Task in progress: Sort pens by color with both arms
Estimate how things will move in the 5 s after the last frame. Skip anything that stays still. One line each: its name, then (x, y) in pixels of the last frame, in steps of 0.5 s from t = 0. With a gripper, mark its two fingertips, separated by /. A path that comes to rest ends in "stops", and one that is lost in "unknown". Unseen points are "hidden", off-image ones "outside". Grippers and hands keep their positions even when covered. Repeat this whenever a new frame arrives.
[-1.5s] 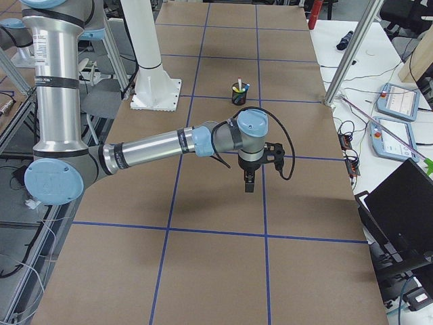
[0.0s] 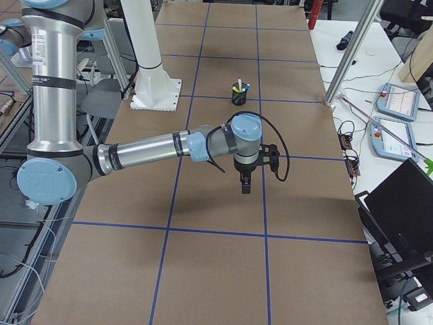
robot's right gripper: (244, 170)/(245, 191) (244, 157)/(245, 178) (252, 121)/(253, 139) (249, 95)/(252, 110) (249, 79)/(251, 90) (252, 73)/(255, 83) (246, 82)/(251, 89) stops

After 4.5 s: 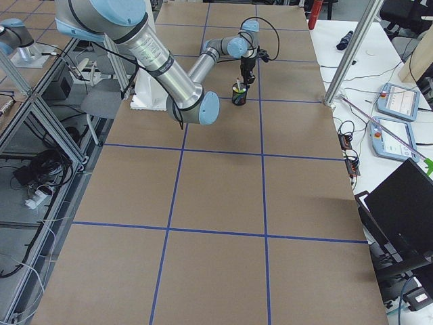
blue marker pen: (242, 93) (242, 93) (242, 93) (242, 93) (242, 92) (244, 91) (251, 85) (258, 79) (270, 81) (277, 89) (278, 97)
robot's right gripper: (245, 85)/(247, 88) (245, 85)/(249, 90) (246, 82)/(249, 87) (246, 84)/(249, 88) (246, 85)/(248, 88) (247, 85)/(249, 86) (249, 71)/(250, 73) (259, 61)/(260, 63) (273, 72)/(274, 74) (277, 81)/(277, 84) (278, 94)/(278, 97)

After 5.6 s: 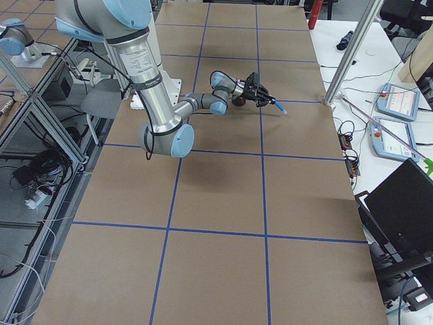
blue marker pen: (279, 106) (279, 110) (278, 110) (277, 110) (274, 113) (271, 117) stops
robot's left gripper: outside outside outside outside outside outside outside outside/(256, 4) (246, 30)/(249, 34) (241, 52)/(244, 57) (238, 68)/(240, 72)
robot's right gripper: (275, 101)/(275, 103) (274, 103)/(274, 106) (274, 108)/(274, 110) (273, 104)/(273, 106) (270, 106)/(270, 108) (266, 99)/(266, 108) (262, 84)/(263, 98) (267, 79)/(268, 94) (272, 83)/(271, 100) (263, 107)/(263, 124) (257, 125)/(259, 142)

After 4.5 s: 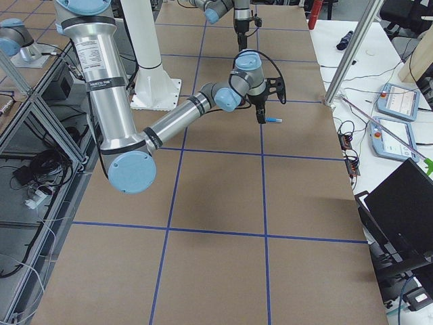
white marker with red cap: hidden hidden hidden hidden hidden hidden hidden (246, 76) (261, 79) (276, 81) (282, 87)
robot's left gripper: (241, 52)/(244, 56) (238, 68)/(240, 72) (238, 74)/(240, 78) (237, 78)/(238, 81) (237, 80)/(238, 82) (237, 80)/(237, 81) (236, 75)/(237, 75) (240, 60)/(241, 60) (257, 59)/(258, 60) (270, 73)/(271, 74) (277, 82)/(279, 83)
robot's right gripper: (263, 107)/(263, 124) (257, 125)/(259, 142) (256, 127)/(259, 144) (256, 127)/(259, 144) (256, 128)/(259, 145) (257, 129)/(261, 146) (258, 129)/(261, 146) stops

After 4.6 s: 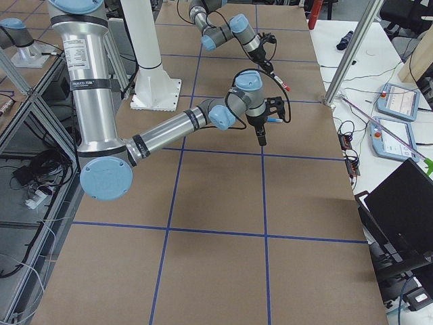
white marker with red cap: (280, 82) (282, 89) (284, 97) (277, 104) (273, 108) stops
robot's left gripper: (273, 76)/(274, 76) (278, 85)/(279, 86) (276, 91)/(278, 92) (271, 95)/(273, 97) (269, 96)/(271, 98) (268, 92)/(273, 97) (268, 75)/(272, 79) (260, 50)/(262, 54) (258, 35)/(260, 38) (257, 28)/(258, 31) (257, 28)/(258, 31)
robot's right gripper: (260, 128)/(263, 145) (261, 129)/(264, 146) (261, 130)/(264, 147) (261, 130)/(264, 147) (261, 130)/(264, 147) (262, 129)/(265, 145) (267, 116)/(270, 133) (259, 92)/(257, 108) (244, 87)/(243, 102) (245, 87)/(245, 100) (247, 84)/(247, 95)

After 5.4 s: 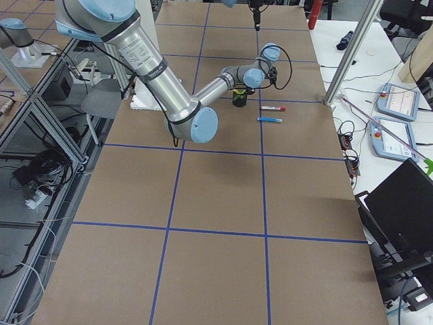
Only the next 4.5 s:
green marker pen: (239, 95) (239, 95) (240, 95) (243, 92) (248, 83) (257, 76) (272, 71) (278, 72) (281, 77) (283, 83)
robot's right gripper: (245, 84)/(245, 94) (243, 86)/(244, 94) (244, 90)/(244, 92) (246, 89)/(246, 91) (250, 82)/(250, 84) (259, 68)/(259, 71) (272, 64)/(273, 66) (272, 67)/(273, 69) (277, 74)/(277, 75) (278, 78)/(278, 80)

